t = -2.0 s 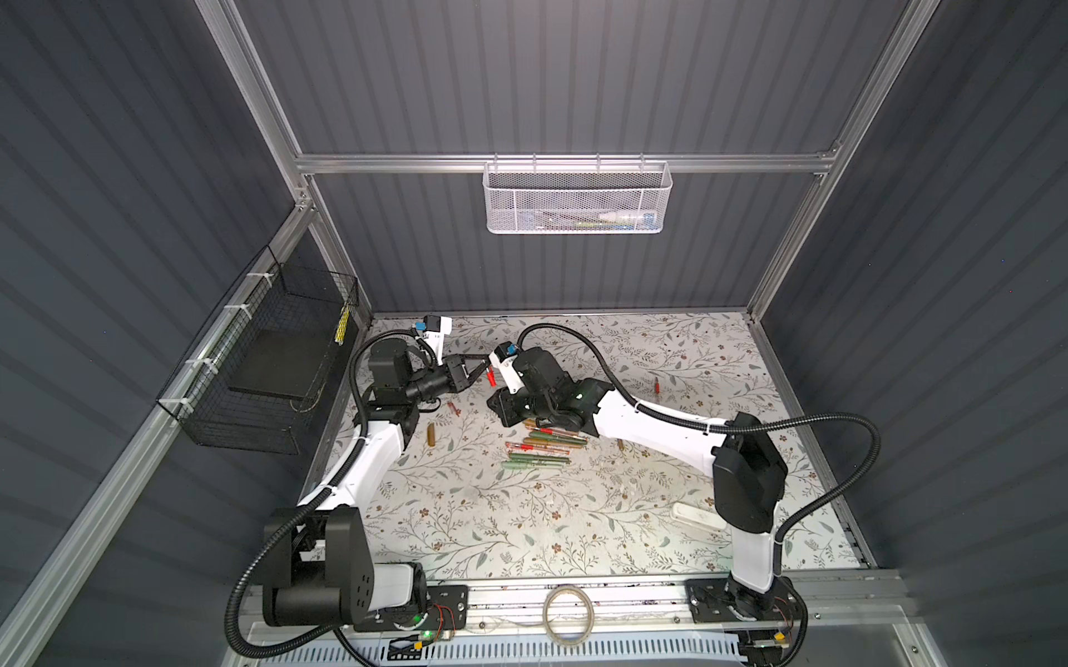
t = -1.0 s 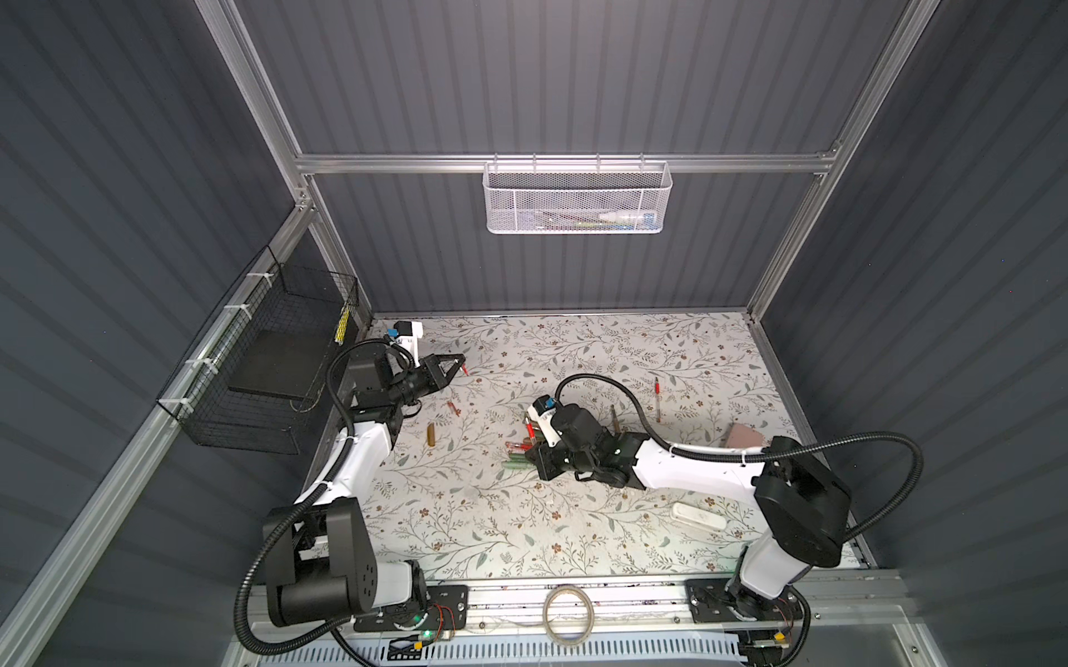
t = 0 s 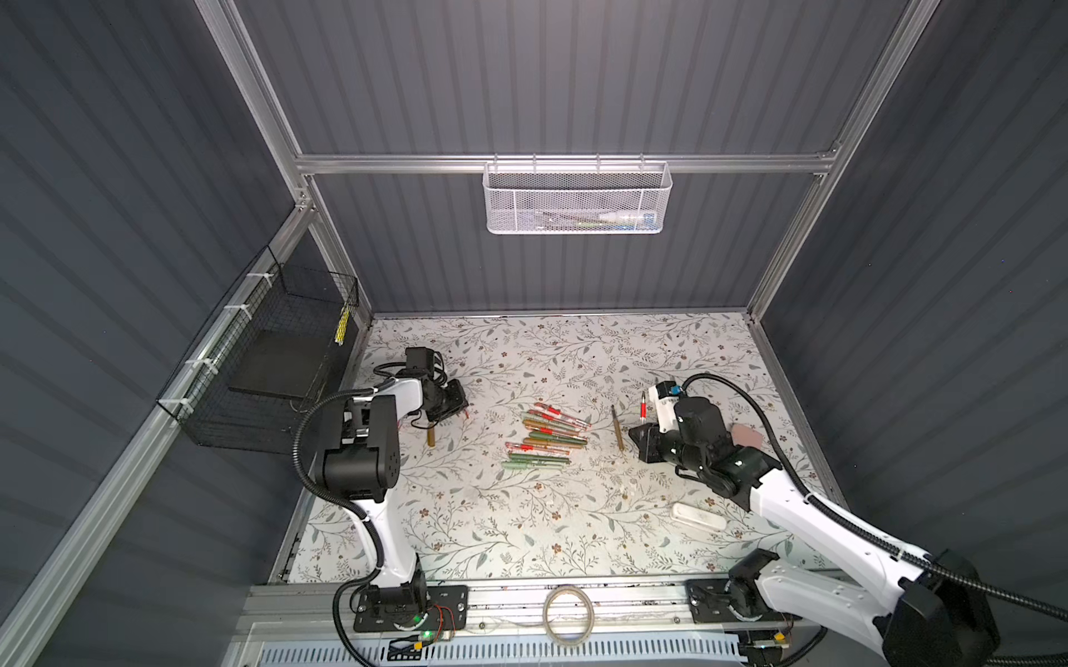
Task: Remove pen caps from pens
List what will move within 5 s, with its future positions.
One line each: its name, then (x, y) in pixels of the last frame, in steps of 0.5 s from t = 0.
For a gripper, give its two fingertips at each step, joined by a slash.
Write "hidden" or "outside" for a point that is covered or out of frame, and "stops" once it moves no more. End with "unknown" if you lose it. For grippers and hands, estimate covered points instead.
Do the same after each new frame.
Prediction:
red pen: (644, 420) (656, 404) (668, 379) (676, 371) (675, 386) (672, 391) (667, 396) (664, 397) (664, 397) hidden hidden
robot's left gripper: (465, 404)/(467, 403) (454, 402)/(471, 393) (432, 377)/(465, 368) (412, 374)/(449, 368) (410, 377)/(445, 370) (408, 376)/(443, 368) (406, 376)/(441, 367) stops
robot's right gripper: (631, 432)/(633, 432) (643, 429)/(644, 429) (653, 390)/(655, 390) (670, 386)/(672, 386) (669, 393)/(671, 393) (665, 395)/(667, 395) (660, 396)/(667, 397) (638, 366)/(651, 365) (577, 388)/(590, 382) (560, 405)/(570, 400) (559, 413)/(569, 407)

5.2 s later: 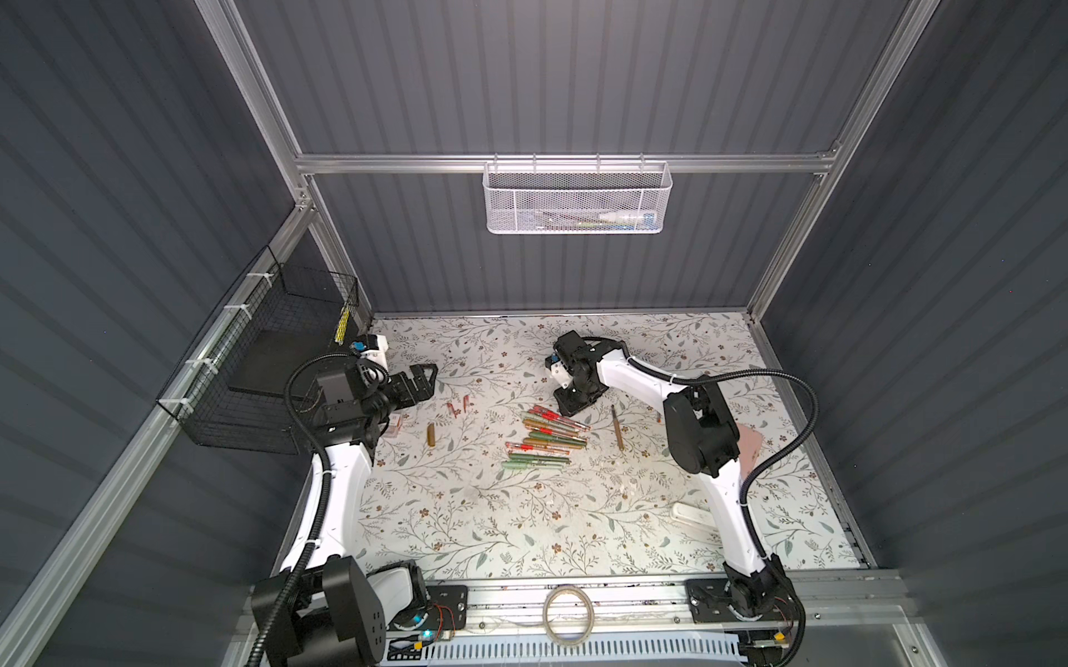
red pen: (562, 414) (562, 414) (562, 412) (569, 407) (577, 390) (576, 382) (520, 399) (501, 405) stops
translucent red pen cap: (541, 405) (541, 405) (542, 404) (554, 392) (566, 372) (566, 362) (512, 377) (493, 383) stops
robot's left gripper: (399, 377)/(434, 367) (398, 377)/(433, 367) (397, 377)/(432, 367) (397, 378)/(431, 368) (403, 374)/(435, 365) (426, 368)/(449, 361) (478, 372)/(491, 369) (489, 376)/(499, 374) stops
robot's right gripper: (560, 414)/(570, 408) (559, 415)/(568, 409) (561, 418)/(570, 412) (567, 412)/(570, 410) (583, 398)/(584, 397) (574, 392)/(576, 391) (514, 411)/(515, 410) (498, 412)/(500, 411) (495, 411)/(497, 410) (499, 411)/(501, 410) (491, 418)/(504, 412)

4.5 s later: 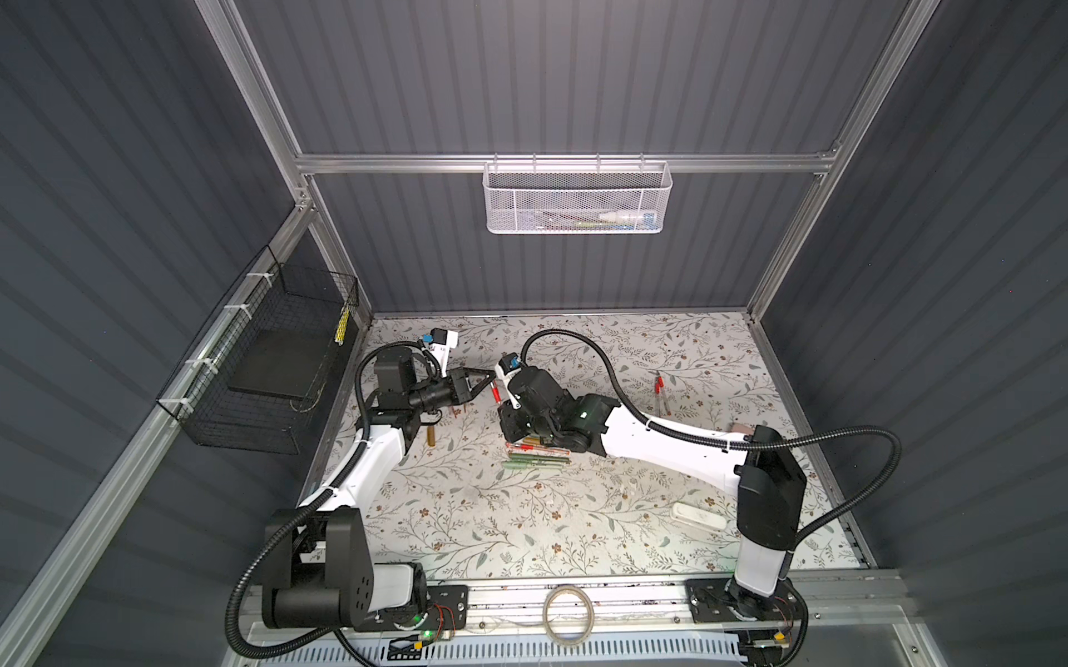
red pen: (499, 404) (499, 402) (499, 402) (499, 402) (499, 403) (524, 450) (556, 444) (590, 446) (619, 436) (651, 406) (659, 392)
translucent red pen cap: (492, 380) (494, 379) (494, 379) (494, 379) (494, 380) (474, 344) (475, 375) (474, 393) stops
robot's left gripper: (492, 374)/(495, 374) (493, 374)/(494, 373) (495, 372)/(496, 372) (494, 375)/(497, 374) (494, 376)/(495, 376) (470, 332)/(471, 331) (476, 381)/(478, 380) (474, 393)/(476, 393) (468, 394)/(479, 391) (456, 373)/(476, 370) (435, 372)/(466, 372)
robot's right gripper: (499, 411)/(501, 410) (491, 420)/(504, 414) (492, 416)/(495, 415) (492, 416)/(493, 415) (491, 418)/(493, 417) (519, 470)/(520, 469) (554, 452)/(556, 451) (589, 454)/(592, 453) (609, 448)/(611, 448) (647, 412)/(650, 412) (654, 383)/(657, 384)

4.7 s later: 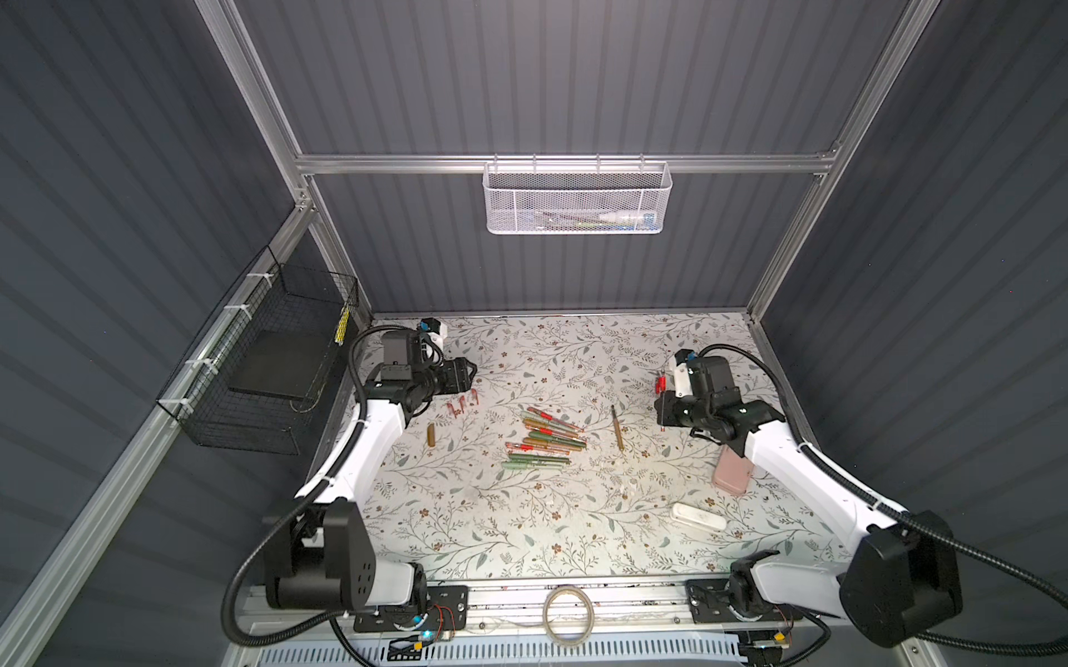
red pen: (662, 394) (658, 392) (653, 390) (647, 389) (638, 391) (629, 394) stops
red pen: (556, 420) (556, 420) (556, 420) (556, 420) (556, 420) (556, 420) (556, 420) (556, 420) (556, 419) (559, 414) (567, 402)
translucent red pen cap: (534, 410) (534, 410) (534, 410) (534, 410) (534, 410) (534, 410) (534, 410) (534, 410) (535, 409) (540, 403) (551, 386)
robot's left gripper: (451, 369)/(476, 368) (427, 376)/(459, 374) (422, 373)/(456, 370) (415, 374)/(450, 369) (408, 374)/(443, 368) (407, 373)/(441, 367) stops
robot's right gripper: (656, 403)/(659, 403) (649, 382)/(651, 382) (643, 386)/(646, 387) (644, 391)/(650, 391) (637, 379)/(648, 379) (575, 380)/(585, 377) (553, 384)/(562, 380) (551, 411)/(558, 406) (550, 419)/(558, 414) (554, 418)/(559, 415) (569, 410)/(571, 409)

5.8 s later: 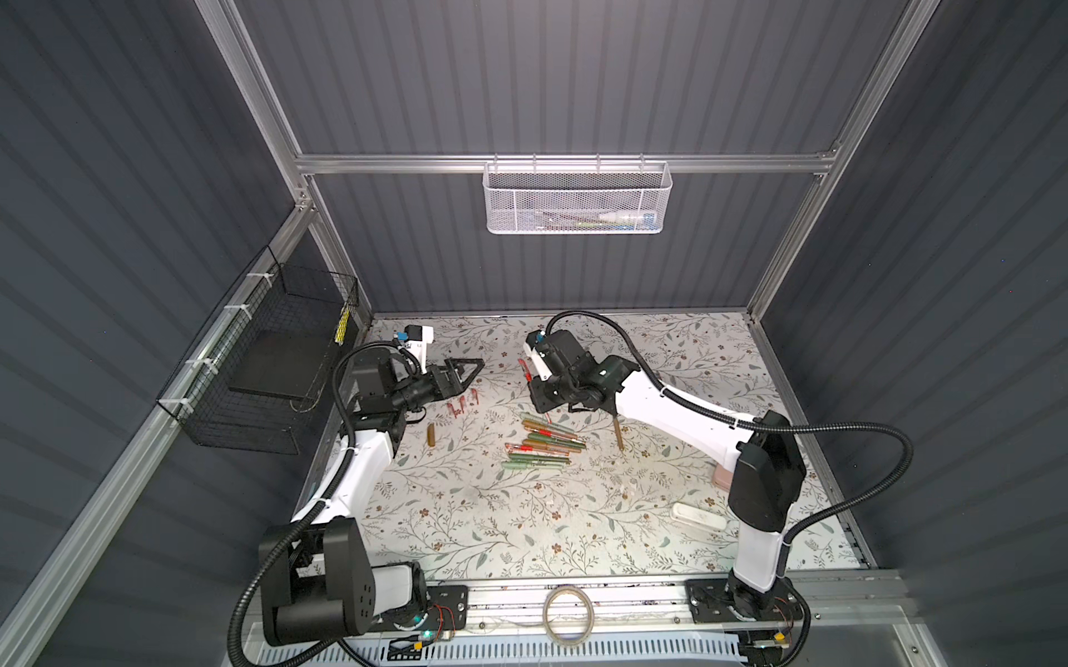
red pen: (532, 384) (511, 390) (502, 393) (492, 397) (494, 397) (492, 397) (494, 400) (496, 404) (517, 460) (554, 442) (581, 454)
translucent red pen cap: (522, 364) (504, 370) (496, 373) (486, 375) (486, 375) (484, 375) (486, 377) (487, 379) (461, 370) (492, 372) (502, 381)
robot's left gripper: (464, 367)/(482, 363) (487, 376)/(499, 371) (488, 375)/(496, 372) (489, 373)/(493, 371) (490, 371)/(491, 370) (490, 370)/(491, 369) (490, 368)/(492, 367) (490, 373)/(491, 372) (459, 361)/(461, 360) (490, 364)/(492, 363) (506, 377)/(507, 376)
robot's right gripper: (532, 391)/(534, 390) (511, 400)/(513, 399) (499, 400)/(501, 399) (490, 405)/(492, 404) (487, 410)/(498, 404) (487, 409)/(491, 407) (486, 408)/(490, 406) (490, 416)/(492, 415) (516, 470)/(518, 469) (549, 451)/(551, 450) (585, 467)/(587, 466)

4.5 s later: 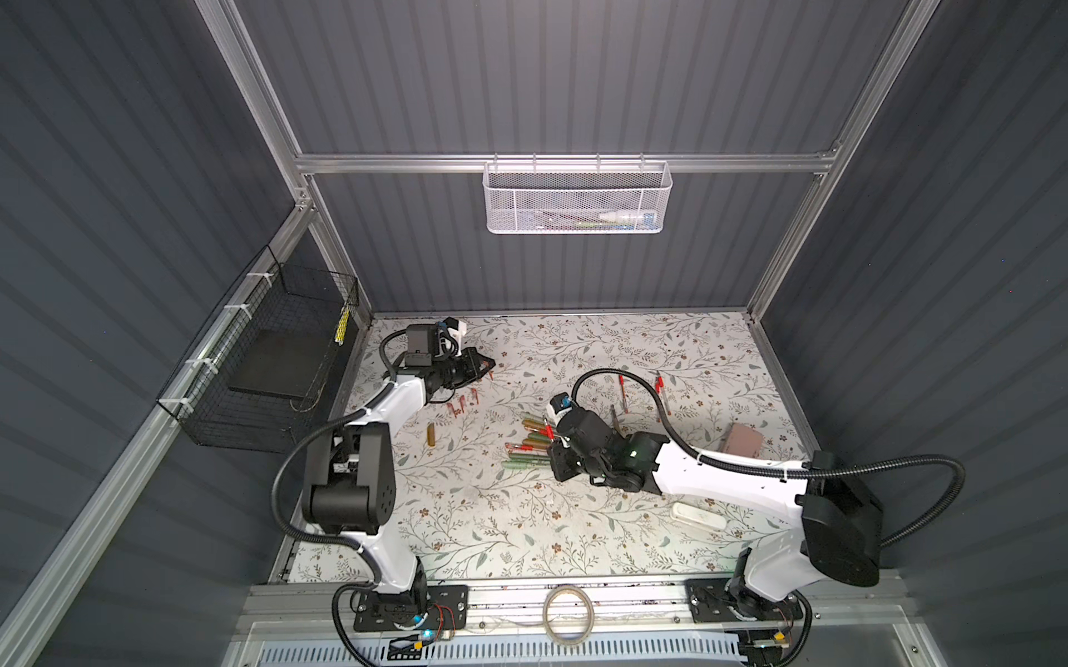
red pen: (554, 442) (581, 454) (601, 454) (632, 425) (642, 380) (640, 376) (638, 387) (637, 394) (640, 395) hidden hidden
translucent red pen cap: (492, 372) (502, 381) (508, 386) stops
robot's left gripper: (490, 364)/(492, 363) (506, 377)/(507, 376) (500, 379)/(510, 374) (482, 374)/(503, 366) (444, 375)/(477, 371) (417, 371)/(451, 365) stops
robot's right gripper: (549, 451)/(551, 450) (585, 467)/(587, 466) (592, 467)/(594, 466) (625, 433)/(627, 433) (637, 388)/(639, 388) (631, 384)/(634, 384) (633, 391)/(635, 391) (632, 391)/(639, 391) (616, 376)/(626, 375) (559, 406)/(570, 401) (549, 415)/(557, 410)

